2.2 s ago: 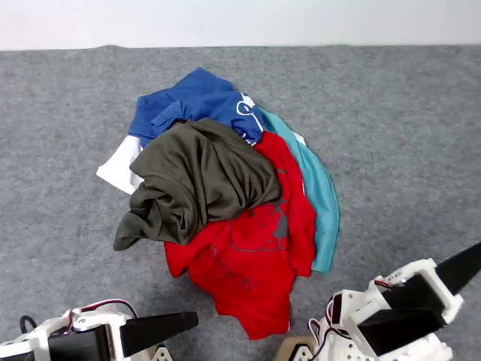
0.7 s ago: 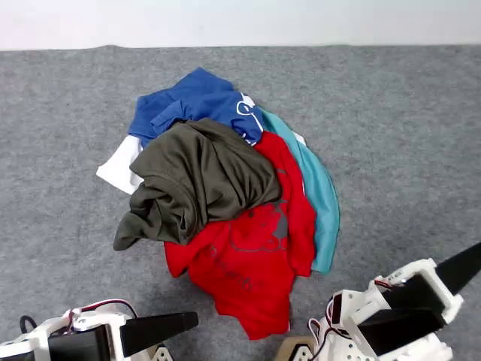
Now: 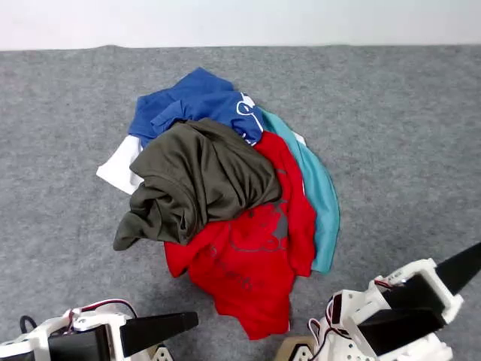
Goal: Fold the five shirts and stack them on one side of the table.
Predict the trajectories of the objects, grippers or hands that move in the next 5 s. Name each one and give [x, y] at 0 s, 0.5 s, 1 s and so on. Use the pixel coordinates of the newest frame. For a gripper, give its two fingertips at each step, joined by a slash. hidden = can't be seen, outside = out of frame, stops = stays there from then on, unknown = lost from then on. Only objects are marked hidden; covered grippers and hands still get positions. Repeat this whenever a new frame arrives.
left gripper: [198, 319]/[0, 331] [198, 319]/[0, 331] [181, 288]/[0, 270] [167, 258]/[6, 218] [159, 231]/[38, 200] [161, 228]/[75, 229] [165, 233]/[92, 252] [168, 235]/[97, 255] [178, 237]/[103, 254] [174, 239]/[110, 253] [136, 243]/[108, 250]

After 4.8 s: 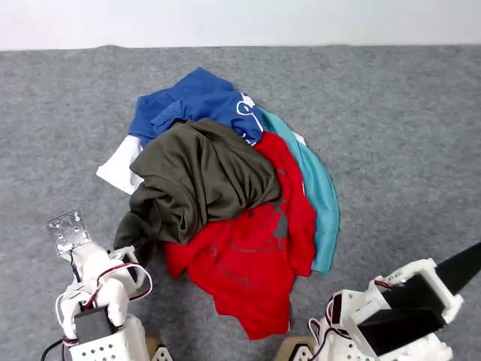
olive green shirt: [197, 180] [197, 180] [197, 180] [197, 180] [197, 180] [197, 181] [198, 182] [191, 181] [173, 177] [94, 195] [43, 219]
left gripper: [150, 242]/[110, 253] [114, 245]/[105, 245] [90, 229]/[81, 227] [124, 219]/[102, 210] [173, 220]/[145, 196] [190, 204]/[157, 175] [199, 210]/[172, 186] [186, 199]/[165, 181] [139, 162]/[128, 154] outside outside
right gripper: [479, 241]/[451, 359] [479, 241]/[451, 359] [479, 241]/[451, 359] [479, 239]/[452, 359] [472, 221]/[461, 329] [434, 166]/[473, 236] [432, 166]/[476, 256] [433, 171]/[472, 278] [437, 185]/[456, 302] [425, 187]/[450, 293] [418, 187]/[442, 254]

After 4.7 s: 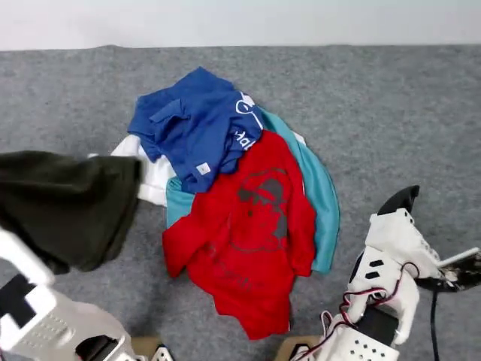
olive green shirt: [56, 205] [34, 228] [21, 242] [21, 242] [21, 242] [21, 242] [21, 242] hidden hidden hidden hidden
red printed shirt: [247, 233] [247, 233] [247, 233] [247, 233] [247, 233] [247, 233] [228, 218] [153, 218] [77, 218] [1, 218] [18, 222]
teal shirt: [263, 188] [263, 188] [263, 188] [263, 188] [263, 188] [263, 188] [253, 187] [184, 203] [115, 220] [45, 236] [45, 236]
blue printed shirt: [197, 126] [197, 126] [197, 126] [197, 126] [197, 126] [197, 126] [197, 122] [179, 116] [162, 111] [144, 105] [144, 105]
left gripper: outside outside outside outside [195, 218]/[143, 178] [235, 250]/[199, 218] [197, 196]/[188, 190] outside outside outside outside
right gripper: [418, 187]/[449, 286] [418, 187]/[436, 232] [418, 184]/[427, 192] [420, 180]/[426, 179] stops

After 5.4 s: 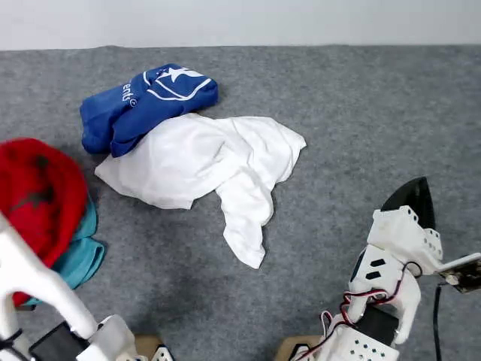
red printed shirt: [35, 212] [38, 222] stops
blue printed shirt: [144, 105] [144, 105] [116, 110] [88, 115] [60, 120] [25, 157] [25, 174] [27, 187] stops
left gripper: outside [57, 120]/[11, 143] [47, 120]/[14, 135] [37, 120]/[16, 128] [26, 120]/[19, 120] outside outside outside outside outside [64, 207]/[49, 207]
right gripper: [420, 179]/[426, 178] [420, 179]/[426, 178] [418, 181]/[424, 180] [416, 183]/[422, 182] [414, 185]/[420, 184] [388, 206]/[394, 205] [382, 213]/[388, 213] [391, 215]/[397, 214] [394, 223]/[400, 223] [386, 228]/[392, 228] [364, 223]/[370, 223]

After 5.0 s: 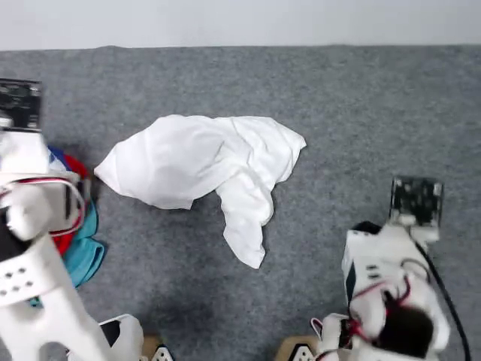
white printed shirt: [209, 170] [209, 170] [209, 170] [209, 170] [209, 170] [211, 165] [212, 161] [222, 158] [242, 157] [244, 164] [220, 184]
left gripper: [64, 207]/[49, 207] [98, 215]/[80, 211] [116, 219]/[86, 214] [128, 218]/[86, 214] [128, 218]/[86, 214] [144, 215]/[104, 207] [160, 212]/[121, 200] [158, 205]/[120, 194] [129, 192]/[92, 190] [111, 184]/[75, 188] outside
right gripper: [364, 223]/[370, 223] [328, 225]/[335, 223] [282, 236]/[291, 228] [241, 245]/[253, 233] [242, 248]/[250, 241] [271, 220]/[279, 214] [301, 191]/[308, 187] [324, 153]/[331, 150] [339, 101]/[346, 98] [309, 91]/[318, 86] [213, 145]/[226, 135]

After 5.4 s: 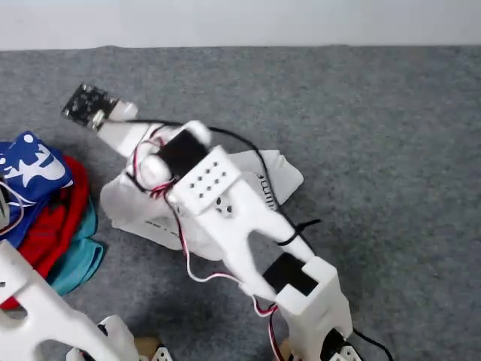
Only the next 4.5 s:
white printed shirt: [200, 200] [192, 204] [191, 205] [191, 205] [191, 205] [191, 204] [194, 200] [201, 200] stops
left gripper: outside [32, 211]/[8, 220] [38, 209]/[12, 220] [39, 209]/[14, 220] [39, 209]/[14, 220] [39, 209]/[14, 220] [95, 207]/[62, 209] [133, 210]/[94, 202] [125, 241]/[86, 211] [133, 256]/[98, 226]
right gripper: [137, 188]/[152, 174] [234, 160]/[251, 148] [250, 166]/[268, 154] [235, 170]/[255, 155] [254, 183]/[260, 165] [250, 164]/[256, 160] [257, 146]/[263, 142] [283, 152]/[289, 149] [290, 154]/[296, 150] [290, 154]/[296, 150]

